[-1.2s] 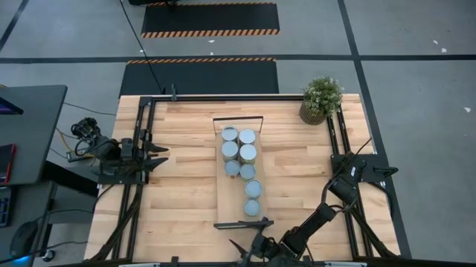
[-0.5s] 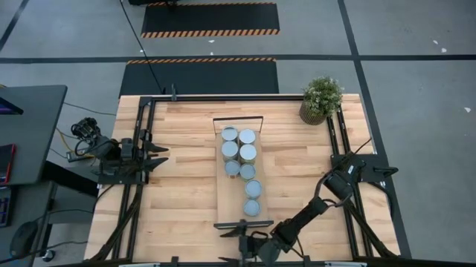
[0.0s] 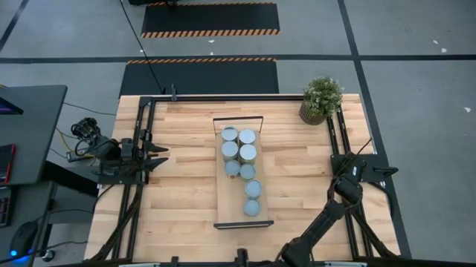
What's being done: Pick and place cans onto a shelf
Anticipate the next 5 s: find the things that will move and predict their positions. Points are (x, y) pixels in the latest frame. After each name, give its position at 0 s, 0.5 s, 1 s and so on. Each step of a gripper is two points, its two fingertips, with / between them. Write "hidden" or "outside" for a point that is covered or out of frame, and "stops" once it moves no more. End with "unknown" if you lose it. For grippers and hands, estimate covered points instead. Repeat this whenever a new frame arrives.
robot's right gripper: outside (219, 251)/(220, 226) (222, 208)/(222, 187) (232, 213)/(227, 194) (235, 214)/(223, 198) (232, 199)/(216, 190) (230, 201)/(213, 196) (232, 201)/(215, 200) (231, 200)/(214, 198) (231, 194)/(214, 188) (241, 184)/(231, 166)

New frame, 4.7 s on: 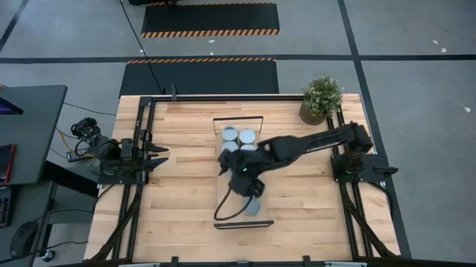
robot's left gripper: (168, 150)/(168, 158) (168, 150)/(168, 158) (168, 148)/(169, 157) (168, 153)/(167, 161) (168, 155)/(166, 163) (173, 156)/(172, 164) (172, 146)/(172, 153) (166, 121)/(170, 127) (180, 136)/(182, 142) (183, 145)/(183, 152) (184, 146)/(184, 153)
robot's right gripper: (233, 190)/(218, 178) (250, 182)/(242, 161) (267, 176)/(263, 155) (275, 176)/(273, 155) (290, 176)/(285, 156) (296, 171)/(292, 152) (299, 157)/(297, 138) (297, 130)/(300, 116) (294, 130)/(298, 118) stops

